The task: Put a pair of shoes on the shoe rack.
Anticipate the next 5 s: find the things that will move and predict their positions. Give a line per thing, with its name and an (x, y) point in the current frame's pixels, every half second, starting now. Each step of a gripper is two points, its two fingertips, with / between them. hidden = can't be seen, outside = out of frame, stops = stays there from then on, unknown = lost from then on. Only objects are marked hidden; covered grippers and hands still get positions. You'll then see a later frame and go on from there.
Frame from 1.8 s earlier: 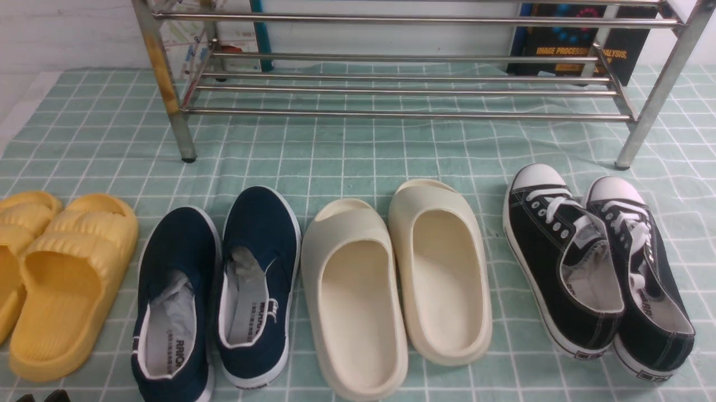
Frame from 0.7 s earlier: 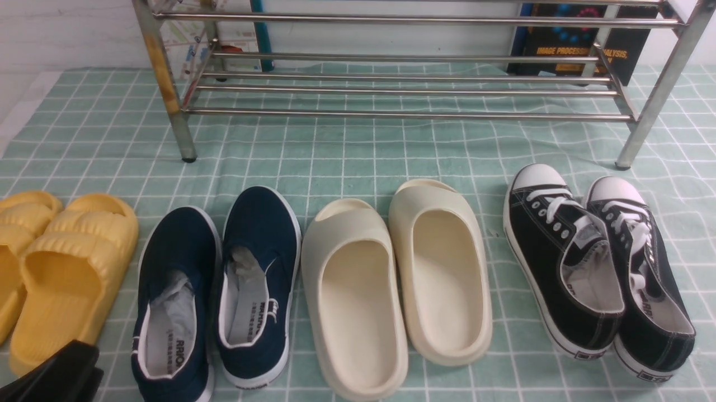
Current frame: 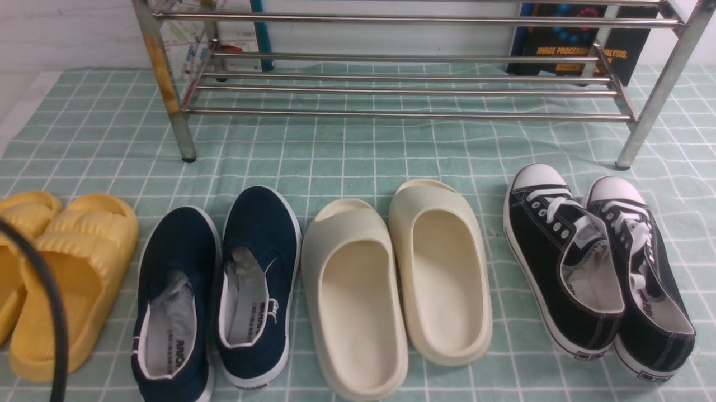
navy slip-on shoe: (177, 306) (177, 306) (177, 306) (172, 302) (167, 299) (191, 212) (216, 124) (233, 94) (231, 96) (229, 100) (227, 102)
robot's left gripper: outside (14, 306)/(14, 306) (98, 326)/(150, 317) (139, 348)/(179, 339) (150, 349)/(154, 349) (148, 181)/(152, 180) (184, 141)/(187, 141) (218, 103)/(221, 102) (216, 101)/(229, 96) (198, 94)/(223, 88) (170, 70)/(172, 70)

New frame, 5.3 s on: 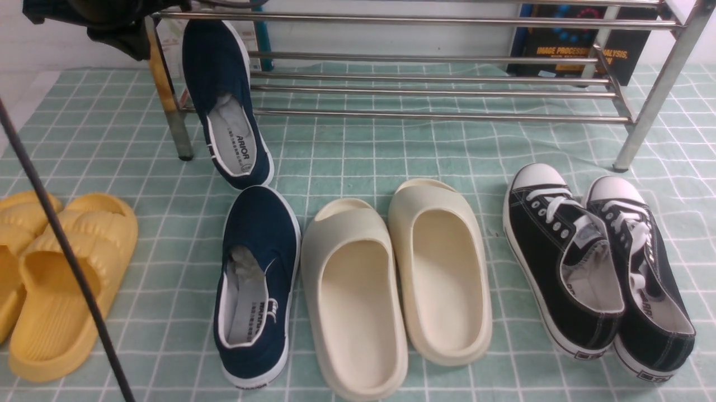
navy slip-on shoe: (226, 103) (226, 103) (226, 103) (226, 103) (232, 88) (243, 64) (247, 67) (247, 78) stops
robot's left gripper: (162, 46)/(162, 46) (206, 188)/(206, 188) (207, 181)/(218, 176) (214, 182)/(244, 167) (225, 160)/(227, 159) (225, 91)/(228, 91) (227, 100)/(231, 98) (202, 49)/(227, 42) (237, 137)/(237, 137) (248, 122)/(248, 122) (209, 95)/(242, 88)

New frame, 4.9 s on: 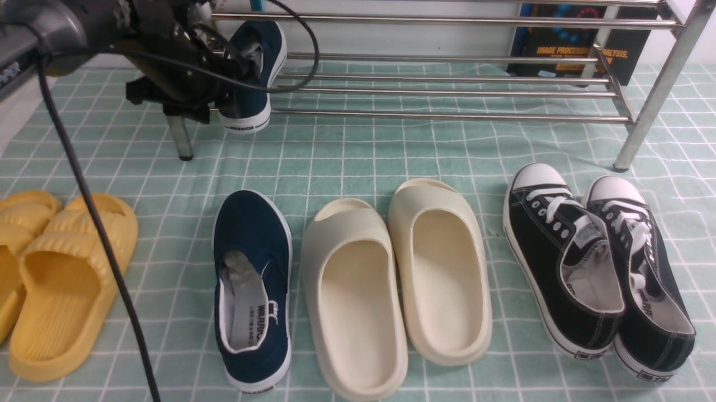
navy slip-on shoe: (253, 290) (253, 290) (253, 290) (255, 286) (276, 232) (312, 114) (305, 89) (311, 84) stops
robot's left gripper: (222, 111)/(250, 106) (155, 86)/(197, 81) (188, 333)/(223, 328) (232, 340)/(258, 335) (251, 257)/(252, 257) (301, 155)/(302, 155) (299, 98)/(300, 98) (301, 77)/(308, 74) (273, 57)/(295, 50) outside outside

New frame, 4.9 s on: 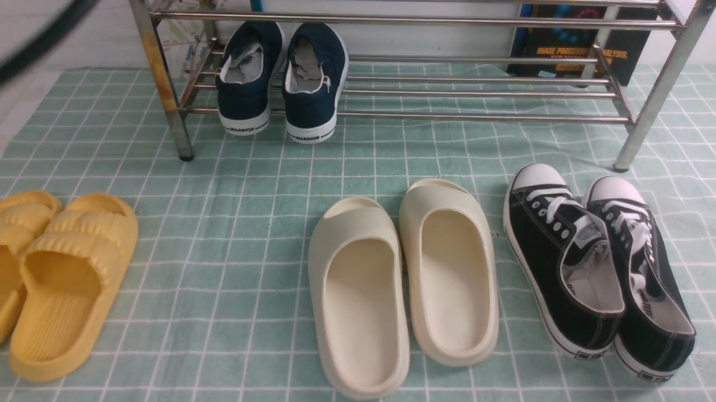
robot's left gripper: outside outside outside outside (0, 359)/(0, 359) outside stops

